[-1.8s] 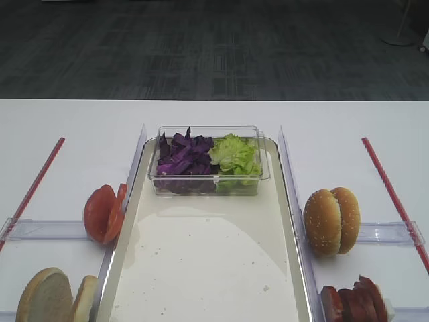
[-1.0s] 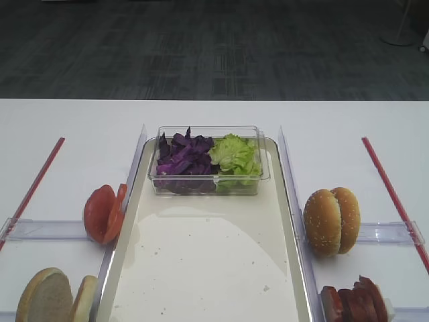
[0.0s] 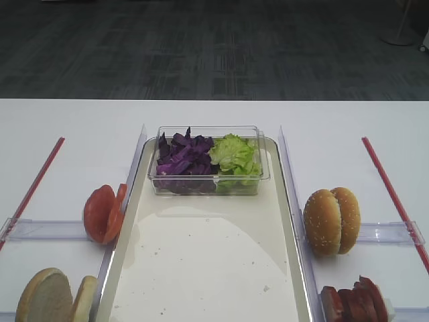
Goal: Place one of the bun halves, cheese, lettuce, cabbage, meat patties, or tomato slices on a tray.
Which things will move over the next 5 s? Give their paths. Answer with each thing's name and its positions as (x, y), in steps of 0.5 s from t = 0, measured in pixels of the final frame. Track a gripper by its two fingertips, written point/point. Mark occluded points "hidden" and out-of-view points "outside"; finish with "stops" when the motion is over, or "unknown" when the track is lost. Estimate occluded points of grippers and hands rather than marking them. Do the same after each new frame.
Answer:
robot's left gripper: outside outside outside outside/(5, 241) (3, 264)/(45, 264) (42, 279)/(88, 281) (56, 285)/(102, 289) (60, 290)/(105, 296) (63, 296)/(106, 303) (68, 301)/(106, 308) (76, 302)/(101, 308)

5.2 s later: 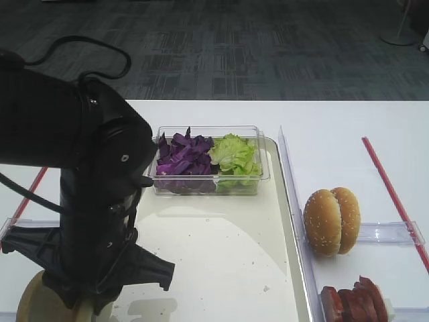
pale bun half: (84, 310) (80, 313) (80, 310) (91, 297) (110, 273) (144, 274) (192, 256) (219, 245) (233, 254) (232, 264) (229, 271)
robot's left gripper: (78, 304)/(97, 308) (78, 307)/(86, 310) (81, 303)/(88, 306) (100, 274)/(107, 276) (114, 252)/(121, 254) (143, 260)/(150, 262) (192, 237)/(198, 238) (217, 228)/(222, 228) (228, 238)/(233, 237) (229, 250)/(233, 249) (223, 258)/(227, 256)

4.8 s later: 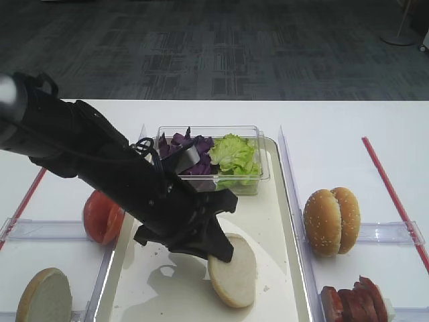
pale bun half: (232, 270) (226, 273) (221, 277) (218, 281) stops
robot's left gripper: (227, 258)/(231, 257) (217, 260)/(221, 259) (205, 268)/(219, 263) (186, 270)/(203, 267) (169, 247)/(186, 245) (148, 220)/(166, 220) (84, 204)/(103, 204) (9, 197)/(30, 197) outside outside outside

